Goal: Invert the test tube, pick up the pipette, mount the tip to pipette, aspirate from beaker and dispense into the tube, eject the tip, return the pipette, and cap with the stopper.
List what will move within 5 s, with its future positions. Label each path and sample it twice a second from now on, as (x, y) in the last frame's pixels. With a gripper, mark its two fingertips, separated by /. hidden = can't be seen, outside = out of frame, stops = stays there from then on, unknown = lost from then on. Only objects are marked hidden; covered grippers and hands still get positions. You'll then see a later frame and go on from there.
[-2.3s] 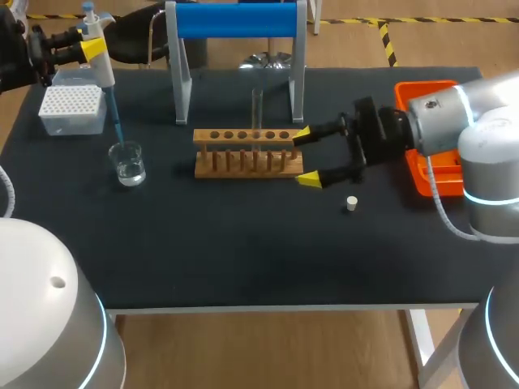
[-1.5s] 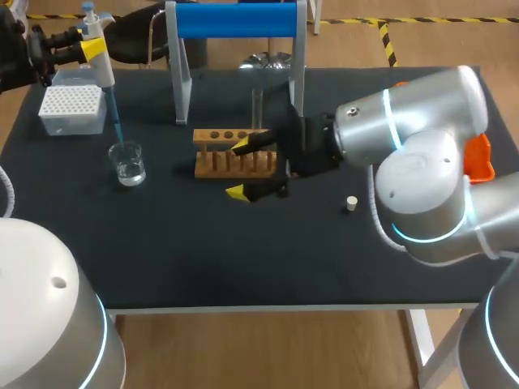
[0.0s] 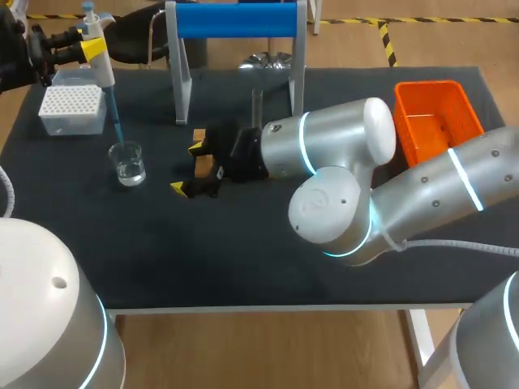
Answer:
white pipette with blue tip: (101, 60) (101, 60) (101, 60) (102, 62) (102, 69) (100, 79) (104, 87) (106, 94) (107, 98) stops
robot's left gripper: (101, 32)/(104, 39) (101, 32)/(104, 39) (101, 32)/(104, 39) (101, 32)/(104, 39) (102, 40)/(104, 48) (100, 51)/(102, 59) (104, 60)/(106, 68) (106, 68)/(108, 76) (107, 72)/(109, 80) (109, 74)/(110, 82) (109, 76)/(111, 84)

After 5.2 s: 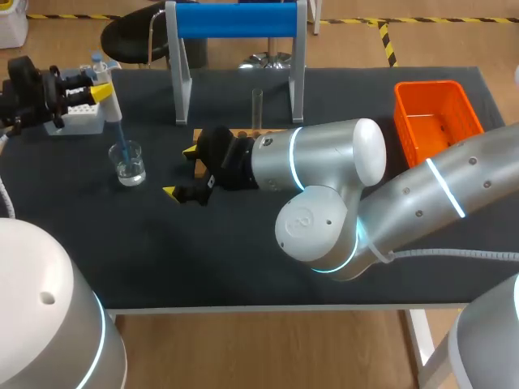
robot's right gripper: (164, 190)/(181, 158) (164, 190)/(181, 158) (158, 184)/(175, 151) (154, 143)/(171, 108) (148, 107)/(156, 78) (133, 76)/(133, 75) (118, 60)/(118, 60) (101, 54)/(101, 54) (88, 49)/(88, 49) (82, 48)/(82, 48) (80, 51)/(80, 51)

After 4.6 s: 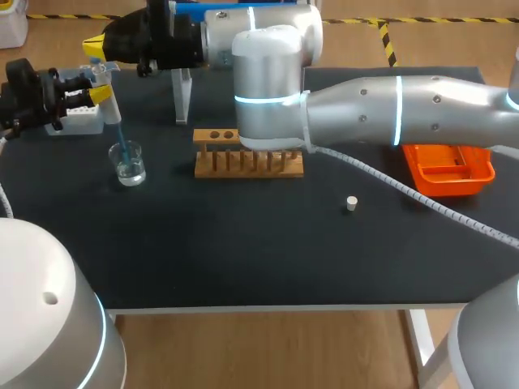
robot's right gripper: (81, 48)/(81, 48) (80, 51)/(80, 51) (81, 53)/(81, 53) (81, 56)/(81, 56) (83, 61)/(83, 61) (85, 68)/(85, 68) (79, 52)/(79, 52) (87, 47)/(91, 31) (132, 53)/(139, 20) (190, 67)/(194, 32) (244, 90)/(243, 55)

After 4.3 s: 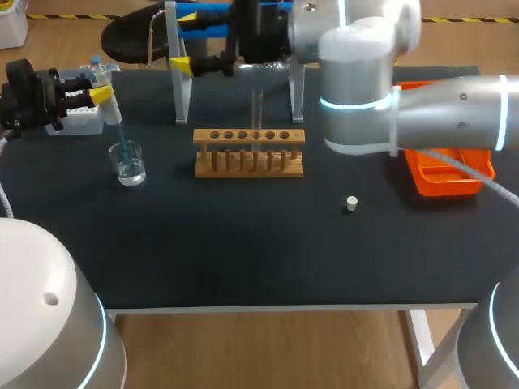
robot's right gripper: (168, 61)/(174, 28) (223, 80)/(223, 44) (263, 97)/(260, 65) (270, 111)/(265, 80) (268, 124)/(264, 94) (258, 126)/(255, 96) (249, 126)/(248, 97) (245, 129)/(245, 100) stops

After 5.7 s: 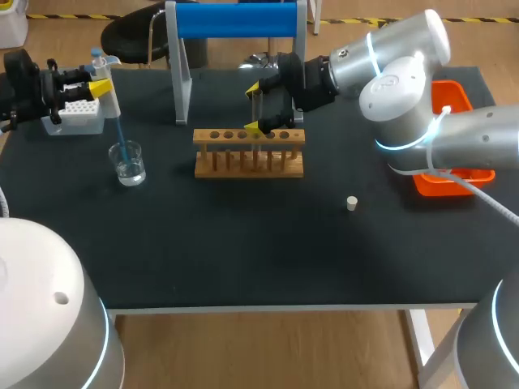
white pipette with blue tip: (109, 98) (111, 85) (120, 64) (150, 50) (161, 45) (170, 40) (193, 25) (224, 8) (247, 3) (252, 2) (252, 2)
robot's left gripper: (109, 72)/(110, 80) (112, 57)/(113, 66) (124, 33)/(125, 41) (160, 17)/(160, 27) (165, 14)/(165, 23) (165, 14)/(165, 23) outside/(197, 4) outside outside stops

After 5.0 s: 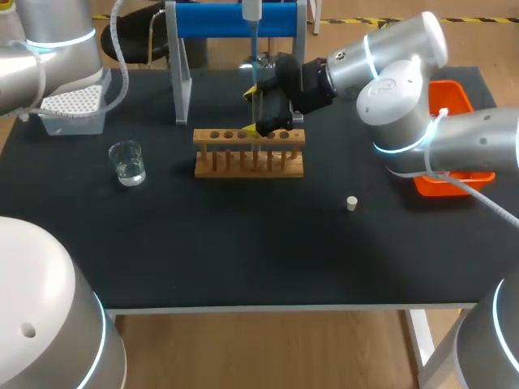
white pipette with blue tip: (252, 2) (252, 2) (253, 4) (255, 6) (255, 8) (255, 9) (255, 11) (255, 13) (254, 13) (255, 10) (256, 8)

